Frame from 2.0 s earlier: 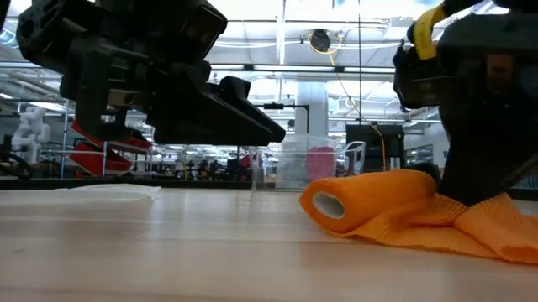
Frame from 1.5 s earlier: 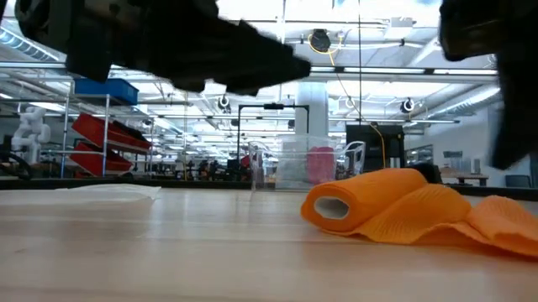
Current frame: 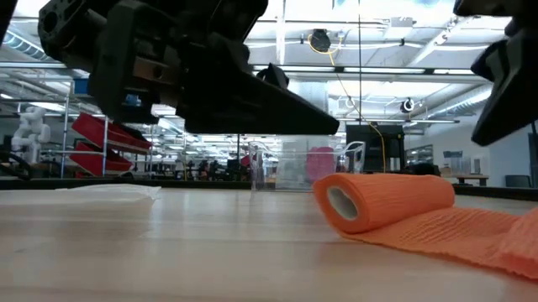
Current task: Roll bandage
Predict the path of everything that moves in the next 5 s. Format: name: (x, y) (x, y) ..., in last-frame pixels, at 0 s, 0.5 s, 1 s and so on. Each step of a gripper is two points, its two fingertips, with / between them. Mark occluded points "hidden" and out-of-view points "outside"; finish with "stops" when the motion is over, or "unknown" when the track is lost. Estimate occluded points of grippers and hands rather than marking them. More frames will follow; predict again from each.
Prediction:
orange bandage roll: (420, 216) (419, 216) (417, 216) (412, 213) (406, 210) (404, 209) (412, 211) (420, 213) (417, 221) stops
robot's left gripper: (336, 124)/(324, 124) (327, 146)/(312, 149) (319, 161)/(305, 172) (317, 169)/(302, 183) (319, 172)/(303, 185) (318, 177)/(311, 196) (313, 188)/(313, 208) (315, 193)/(313, 209) (315, 194)/(314, 210) (316, 193)/(315, 209) (317, 197)/(316, 212)
robot's right gripper: (476, 141)/(476, 141) (464, 198)/(457, 190) (447, 225)/(443, 218) (409, 218)/(414, 218) (393, 213)/(402, 215) (391, 213)/(401, 215) (398, 217)/(407, 222) (482, 193)/(477, 205) (510, 166)/(500, 163) (486, 215)/(480, 203) (453, 202)/(447, 190)

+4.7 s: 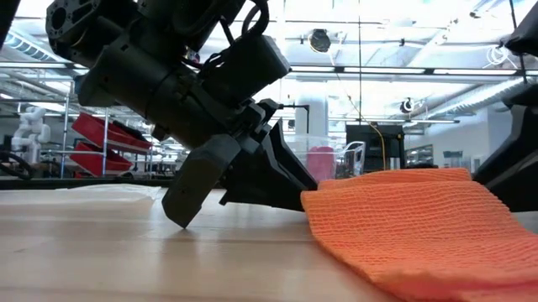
orange bandage roll: (416, 225) (412, 220) (403, 216) (381, 155) (363, 65) (337, 29) (270, 8) (252, 8) (266, 21) (274, 27) (271, 21)
robot's left gripper: (317, 193)/(315, 209) (317, 197)/(316, 212) (318, 196)/(317, 211) (291, 109)/(290, 117) outside (260, 14)/(250, 5) outside (238, 19)/(226, 8) (227, 11)/outside (237, 17)/(227, 3) (254, 34)/(249, 24)
robot's right gripper: (469, 203)/(463, 192) (441, 192)/(434, 180) (395, 173)/(395, 167) (375, 64)/(375, 63) outside outside outside outside outside outside outside

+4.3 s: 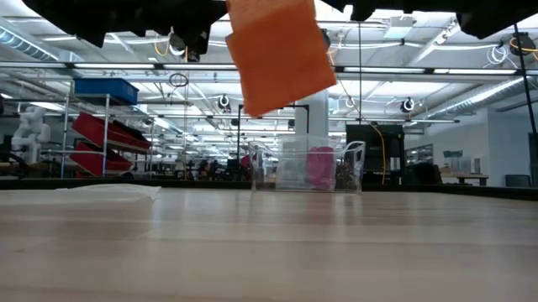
orange bandage roll: (275, 29) (272, 23) (269, 17) (268, 30) (267, 43) (266, 39) (269, 34) (273, 25) (268, 7) (262, 6) (259, 8)
robot's left gripper: (229, 7)/outside (252, 33)/(245, 21) (249, 22)/(248, 21) (232, 72)/(232, 72) (246, 83)/(246, 83) (244, 72)/(242, 70) (239, 73)/(238, 72) (237, 76)/(235, 74) outside outside outside
robot's right gripper: outside outside outside outside outside outside outside outside outside (289, 17)/(289, 17) (285, 24)/(285, 24)

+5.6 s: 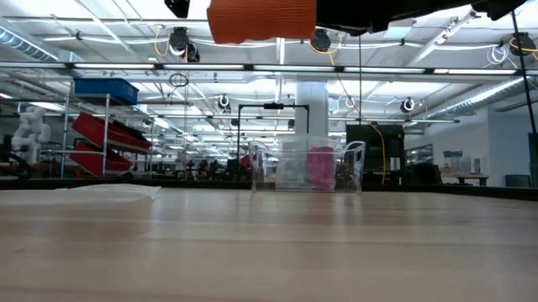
orange bandage roll: (256, 4) (256, 3) (252, 1) (248, 0) (248, 0) (246, 0) (243, 1) (241, 1) (264, 61) (268, 60) (248, 10)
robot's left gripper: outside outside (228, 9)/outside outside outside outside outside outside outside outside outside
robot's right gripper: (289, 15)/(289, 15) (292, 10)/(292, 10) outside outside outside outside outside outside (295, 5)/(295, 5) outside outside

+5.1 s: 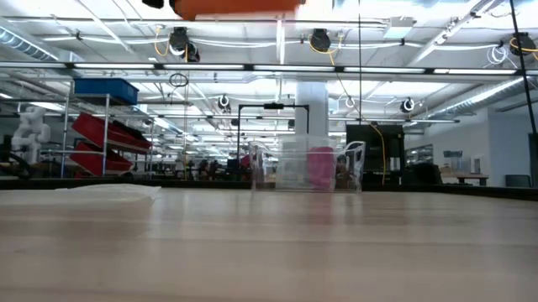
orange bandage roll: (244, 0) (293, 13) (282, 14) (282, 17) (290, 20) (284, 18) (291, 11) (289, 5) (289, 5) (292, 6) (299, 6)
robot's left gripper: outside (248, 0)/outside outside (256, 14)/(254, 21) (260, 10)/(260, 16) (260, 12)/(259, 18) (259, 18)/(259, 18) (256, 19)/(256, 19) (258, 14)/(257, 19) outside (260, 5)/(260, 5)

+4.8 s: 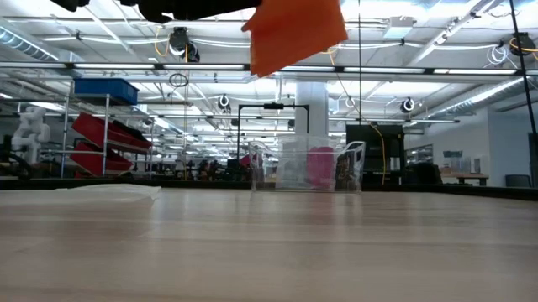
orange bandage roll: (294, 7) (307, 4) (307, 2) (289, 1) (277, 0) (282, 1) (274, 3) (279, 1) (274, 0) (254, 0) (235, 0)
robot's left gripper: outside/(261, 0) (260, 6)/(260, 6) outside outside outside outside outside outside outside outside outside
robot's right gripper: outside outside outside (344, 2)/(345, 2) outside outside outside outside outside outside outside

